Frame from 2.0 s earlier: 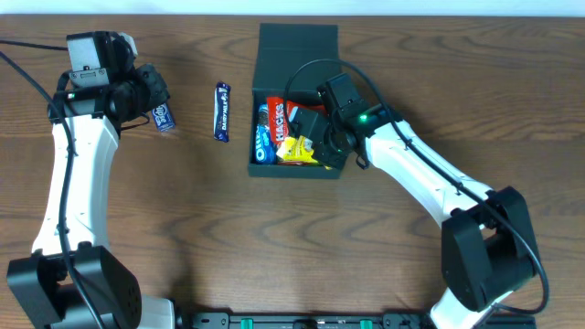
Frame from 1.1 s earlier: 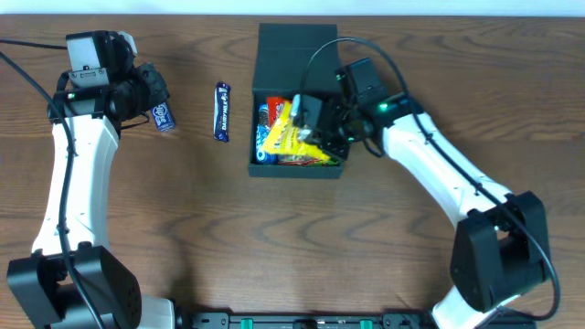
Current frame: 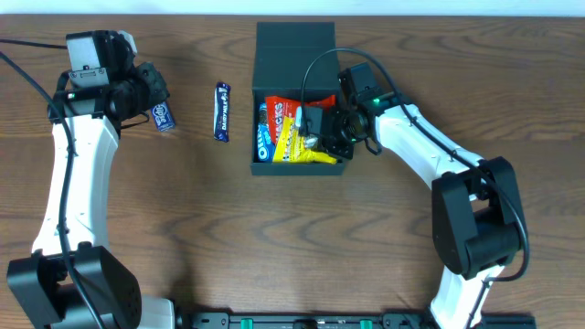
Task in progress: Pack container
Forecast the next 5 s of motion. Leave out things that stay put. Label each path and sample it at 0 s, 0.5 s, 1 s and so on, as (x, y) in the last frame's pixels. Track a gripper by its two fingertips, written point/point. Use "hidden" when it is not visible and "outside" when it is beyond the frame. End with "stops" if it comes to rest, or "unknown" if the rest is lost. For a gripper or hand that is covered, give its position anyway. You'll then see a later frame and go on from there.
left gripper: (167, 95)/(154, 77) (167, 95)/(154, 77) (167, 95)/(154, 77) (167, 95)/(154, 77) (165, 97)/(150, 80) (171, 101)/(155, 88) (211, 110)/(192, 105) (229, 117)/(208, 115) (230, 121)/(210, 119) (228, 123)/(210, 120) (225, 123)/(210, 120)
right gripper: (311, 143)/(320, 152) (307, 122)/(325, 138) (311, 126)/(329, 144) (318, 138)/(328, 153) (325, 112)/(341, 134) (331, 86)/(353, 114) (330, 91)/(348, 115) (329, 93)/(346, 116) (329, 93)/(346, 116) (335, 115)/(358, 140) (345, 151)/(377, 180)

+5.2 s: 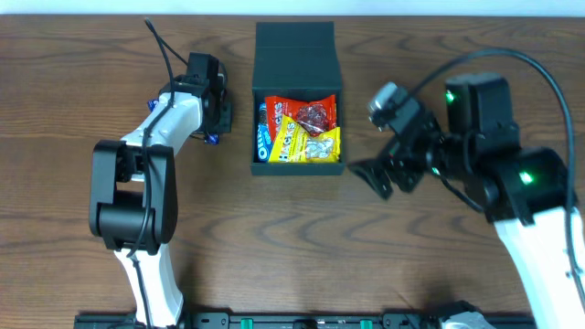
Dairy Milk chocolate bar: (217, 114) (231, 95) (265, 117) (265, 129) stops
small blue Eclipse pack: (162, 114) hidden (162, 114) (162, 114) (162, 114) (162, 114) (162, 114) (162, 114) hidden hidden (314, 117)
left gripper: (224, 123)/(210, 121) (238, 109)/(223, 107) (273, 126)/(258, 124) (260, 124)/(243, 123) (194, 101)/(167, 107) (179, 109)/(152, 117) (180, 114)/(152, 124) (175, 113)/(154, 121) (191, 97)/(170, 102) (249, 84)/(230, 83) (302, 102)/(284, 113)
right gripper: (349, 165)/(385, 196) (359, 191)/(400, 227) stops

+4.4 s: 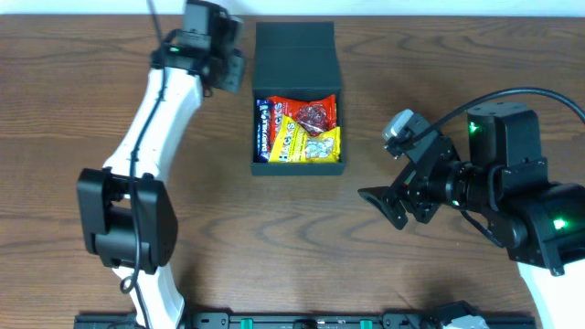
left gripper: (239, 80)/(219, 77) (292, 99)/(274, 107) (313, 99)/(298, 115) (266, 69)/(259, 88) (230, 56)/(228, 72) (217, 47)/(216, 63) (225, 55)/(223, 65) (240, 67)/(238, 72) (251, 73)/(249, 77) (255, 65)/(254, 70) (260, 54)/(259, 58)
right gripper: (359, 191)/(400, 227) (359, 191)/(400, 227) (359, 191)/(400, 227) (356, 172)/(393, 208) (355, 115)/(370, 145) (360, 91)/(360, 107) (363, 84)/(363, 92) (350, 75)/(352, 81) (338, 77)/(339, 82) (336, 71)/(337, 77) (344, 72)/(345, 78)

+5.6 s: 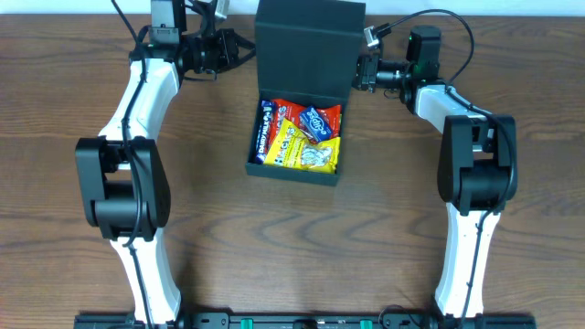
dark green box with hinged lid: (303, 90) (302, 101) (296, 137) stops
left gripper: (259, 47)/(258, 51) (253, 62)/(252, 68) (227, 70)/(226, 74) (218, 89)/(217, 92) (216, 98)/(215, 103) (217, 114)/(216, 119) (208, 151)/(195, 181) (213, 189)/(194, 229) (230, 223)/(210, 261) (239, 244)/(220, 282) (217, 214)/(207, 260)
right gripper: (344, 72)/(345, 77) (341, 71)/(342, 76) (333, 70)/(334, 74) (357, 94)/(358, 99) (374, 86)/(375, 92) (369, 104)/(370, 109) (397, 143)/(406, 172) (406, 184)/(420, 226) (394, 227)/(410, 270) (385, 260)/(403, 304) (385, 260)/(403, 304)

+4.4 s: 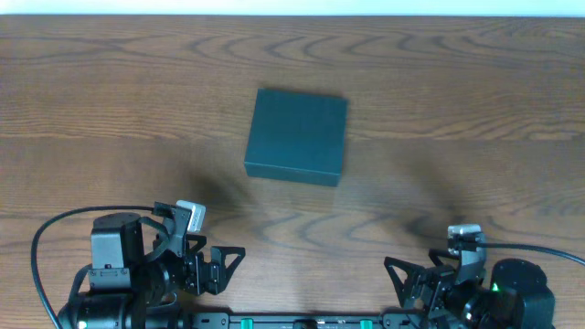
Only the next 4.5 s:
left gripper: (244, 250)/(223, 287) (221, 220)/(209, 265) (198, 199)/(197, 246) (175, 191)/(188, 232) (170, 189)/(186, 229) stops
right gripper: (385, 260)/(403, 304) (385, 260)/(403, 304) (385, 260)/(403, 304) (385, 260)/(403, 304) (385, 260)/(403, 304) (384, 258)/(402, 302) (383, 247)/(398, 292) (381, 236)/(394, 282) (377, 233)/(389, 277) (372, 235)/(383, 275)

